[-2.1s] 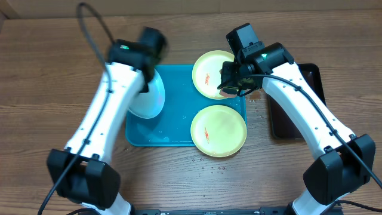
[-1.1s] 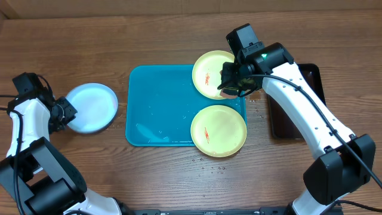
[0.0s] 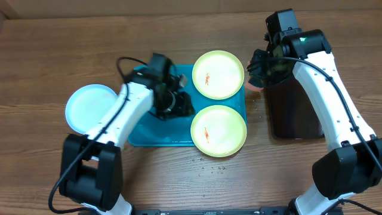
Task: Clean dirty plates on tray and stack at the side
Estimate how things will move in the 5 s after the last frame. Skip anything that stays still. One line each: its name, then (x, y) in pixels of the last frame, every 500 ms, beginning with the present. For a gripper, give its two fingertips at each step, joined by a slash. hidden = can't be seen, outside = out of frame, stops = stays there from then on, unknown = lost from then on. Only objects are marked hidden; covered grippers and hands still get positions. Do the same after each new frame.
yellow plate: (218, 131) (218, 131) (218, 132) (218, 133) (209, 129) (186, 115) (183, 111) stops
red and dark green sponge: (254, 78) (254, 80) (254, 81) (254, 81) (240, 81) (204, 82) (180, 104) (173, 112) (178, 112) (186, 106) (184, 107)
robot's left gripper: (181, 114)/(193, 112) (187, 126)/(198, 127) (185, 130)/(191, 130) (190, 128)/(195, 128) (189, 131)/(189, 131) (160, 115)/(161, 115) (156, 110)/(156, 110) (160, 110)/(160, 110) (156, 109)/(156, 109) (155, 110)/(155, 110) (157, 111)/(164, 110)
robot's right gripper: (258, 80)/(258, 80) (258, 81)/(258, 81) (258, 82)/(258, 82) (258, 83)/(258, 83) (258, 83)/(258, 83) (208, 85)/(208, 85) (182, 107)/(182, 107) (173, 113)/(173, 113) (185, 116)/(185, 116) (192, 105)/(192, 105) (186, 109)/(186, 109)

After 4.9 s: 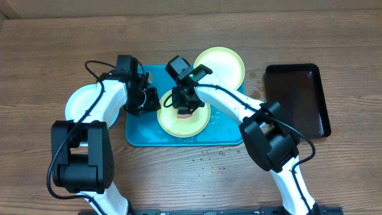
yellow plate: (184, 112) (184, 113) (185, 113) (185, 113) (178, 111) (153, 104) (141, 96) (143, 90) (125, 96) (94, 110) (92, 109)
red and dark green sponge: (184, 107) (184, 109) (188, 107) (195, 103) (199, 85) (212, 68) (221, 64) (224, 63) (225, 63) stops
robot's left gripper: (155, 109)/(161, 108) (161, 115)/(163, 114) (161, 115)/(161, 115) (161, 115)/(161, 115) (155, 116)/(155, 116) (115, 107)/(115, 107) (113, 94)/(113, 94) (118, 90)/(119, 90) (94, 114)/(94, 114) (64, 128)/(64, 128) (70, 131)/(80, 122)
robot's right gripper: (186, 109)/(186, 109) (186, 110)/(186, 110) (181, 126)/(181, 126) (203, 109)/(203, 109) (191, 97)/(191, 97) (221, 70)/(221, 70) (229, 67)/(229, 67) (229, 67)/(229, 67) (229, 68)/(229, 68) stops

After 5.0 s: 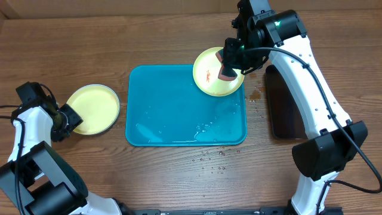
yellow plate: (219, 71) (219, 71) (219, 71) (215, 77) (205, 91) (196, 96) (198, 99) (199, 102) (199, 100) (196, 99) (191, 97)
red and dark green sponge: (226, 66) (235, 63) (248, 61) (247, 62) (242, 64) (213, 79) (191, 95) (187, 103) (205, 99) (192, 102) (200, 97)
robot's left gripper: (70, 131)/(80, 122) (99, 89)/(111, 84) (178, 64)/(192, 63) (192, 71)/(202, 72) (188, 84)/(188, 84) (170, 95)/(170, 95) (174, 102)/(174, 102) (175, 104)/(176, 103) (175, 103)/(175, 103) (173, 102)/(173, 102) (172, 102)/(172, 102)
robot's right gripper: (230, 71)/(230, 71) (237, 68)/(237, 68) (253, 65)/(253, 65) (253, 66)/(253, 66) (252, 68)/(252, 68) (209, 83)/(209, 83) (194, 97)/(194, 97) (189, 106)/(189, 106) (213, 98)/(213, 98) (193, 101)/(193, 101) (196, 109)/(196, 109)

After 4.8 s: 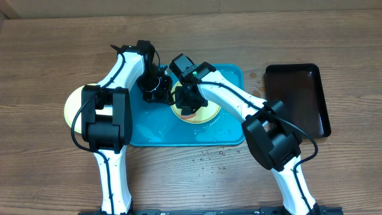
yellow plate: (196, 99) (184, 94) (164, 88) (157, 88) (151, 87) (123, 88) (88, 95) (90, 104) (91, 107) stops
red and dark green sponge: (188, 107) (218, 82) (257, 54) (259, 55) (262, 55) (263, 55) (263, 55) (271, 63) (291, 82) (301, 95) (297, 101)
robot's left gripper: (173, 102)/(173, 102) (161, 96)/(161, 96) (137, 87)/(137, 87) (139, 81)/(139, 81) (140, 79)/(140, 79) (101, 87)/(101, 87) (61, 119)/(61, 119) (65, 129)/(77, 119) (70, 104)/(91, 93) (107, 85)/(136, 83) (108, 85)/(136, 83)
robot's right gripper: (189, 109)/(190, 109) (222, 83)/(222, 83) (262, 55)/(262, 55) (269, 54)/(269, 54) (269, 55)/(269, 55) (268, 56)/(268, 56) (268, 56)/(268, 56) (268, 58)/(269, 58) (306, 70)/(306, 70) (299, 101)/(303, 101) (285, 84)/(310, 81)

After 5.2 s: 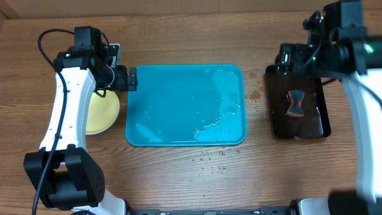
robot's left gripper: (108, 85)/(136, 83) (108, 85)/(136, 83) (107, 85)/(136, 83) (107, 85)/(136, 83) (107, 85)/(136, 83) (107, 85)/(136, 83) (107, 85)/(135, 83) (85, 77)/(119, 76) (54, 80)/(98, 77) (84, 110)/(122, 109) (96, 122)/(130, 121)
robot's right gripper: (277, 76)/(311, 67) (280, 87)/(319, 77) (291, 67)/(335, 57) (287, 100)/(326, 94) (277, 121)/(311, 116) (275, 125)/(307, 120) stops

